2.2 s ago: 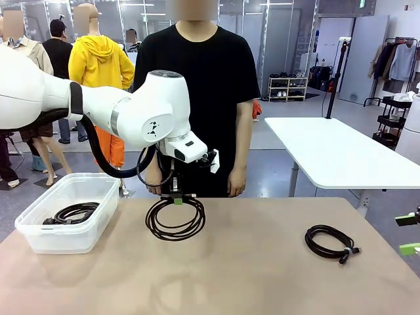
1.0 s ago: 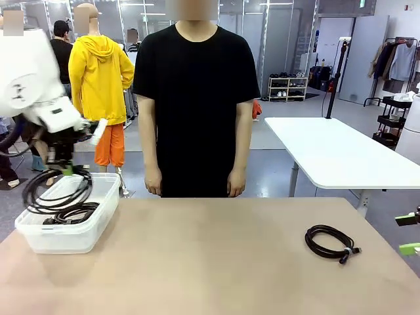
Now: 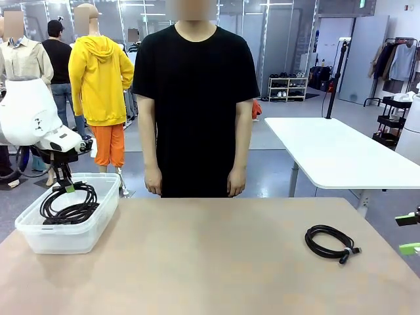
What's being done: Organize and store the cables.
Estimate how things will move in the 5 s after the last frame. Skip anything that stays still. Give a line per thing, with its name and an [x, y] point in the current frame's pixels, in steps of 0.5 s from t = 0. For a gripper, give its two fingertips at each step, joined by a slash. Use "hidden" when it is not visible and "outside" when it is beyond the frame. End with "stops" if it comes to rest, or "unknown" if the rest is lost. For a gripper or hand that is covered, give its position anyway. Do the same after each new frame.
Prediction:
thin black coiled cable: [68, 202] [70, 206] [71, 210] stops
robot's left gripper: [71, 193]/[71, 189] [75, 204]/[75, 191] [73, 195]/[73, 180] [74, 195]/[73, 180] [74, 195]/[73, 180] [74, 195]/[74, 180] [80, 174]/[79, 160] [38, 187]/[46, 168] [23, 213]/[36, 188] stops

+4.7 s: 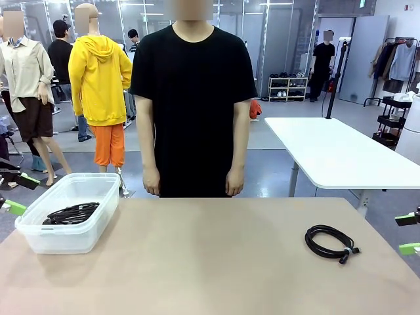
black coiled USB cable with grey strap: [331, 243] [331, 243] [331, 243] [331, 243] [331, 243] [331, 243] [331, 243] [332, 243] [336, 243] [336, 241] [326, 220]
robot's right gripper: [396, 224]/[400, 250] [388, 215]/[390, 241] [366, 218]/[369, 244] [354, 219]/[362, 246] [347, 236]/[364, 262] [348, 248]/[364, 271] [345, 248]/[360, 270] [348, 260]/[350, 263] [347, 257]/[349, 259] [344, 255]/[346, 258] [333, 232]/[335, 236]

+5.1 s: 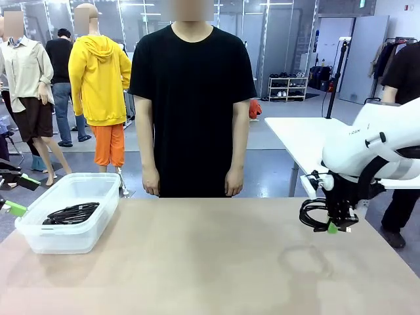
black coiled USB cable with grey strap: [324, 215] [272, 224] [220, 234] [207, 241] [206, 248] stops
robot's left gripper: [24, 214]/[37, 188] [24, 214]/[37, 189] [24, 214]/[37, 189] [24, 214]/[37, 189] [24, 214]/[37, 189] [24, 214]/[37, 189] [35, 211]/[49, 184] [102, 211]/[117, 184] [154, 247]/[167, 218] [175, 252]/[184, 225] [174, 251]/[183, 223]
robot's right gripper: [329, 229]/[331, 233] [282, 226]/[283, 230] [214, 245]/[214, 249] [203, 253]/[202, 257] [202, 250]/[200, 265] [207, 242]/[204, 261] [236, 226]/[233, 247] [295, 224]/[292, 245] [349, 226]/[346, 244] [365, 233]/[365, 253] [363, 233]/[363, 253]

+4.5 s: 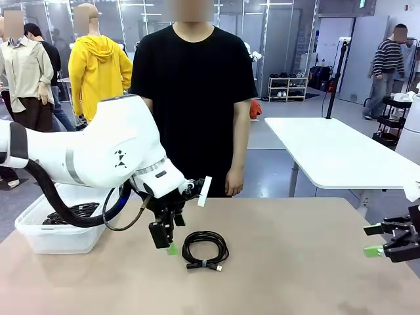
black coiled USB cable with grey strap: [205, 250] [205, 250] [205, 250] [205, 250] [205, 250] [205, 250] [205, 249] [205, 240] [196, 206] [189, 203] [176, 199]
robot's left gripper: [175, 252]/[184, 225] [174, 251]/[183, 223] [188, 262]/[192, 236] [200, 267]/[201, 242] [206, 273]/[206, 250] [203, 273]/[204, 256] [204, 268]/[204, 262] [204, 253]/[204, 249] [187, 219]/[188, 214] [184, 220]/[185, 215] [182, 219]/[184, 214]

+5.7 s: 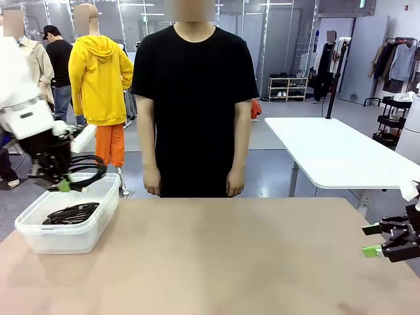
black coiled USB cable with grey strap: [79, 173] [73, 184] [73, 188] [72, 189] [73, 199] [76, 207] stops
robot's left gripper: [69, 191]/[72, 187] [54, 202]/[56, 198] [61, 203]/[63, 200] [60, 205]/[63, 201] [64, 214]/[66, 210] [64, 224]/[72, 211] [62, 219]/[71, 205] [54, 213]/[66, 195] stops

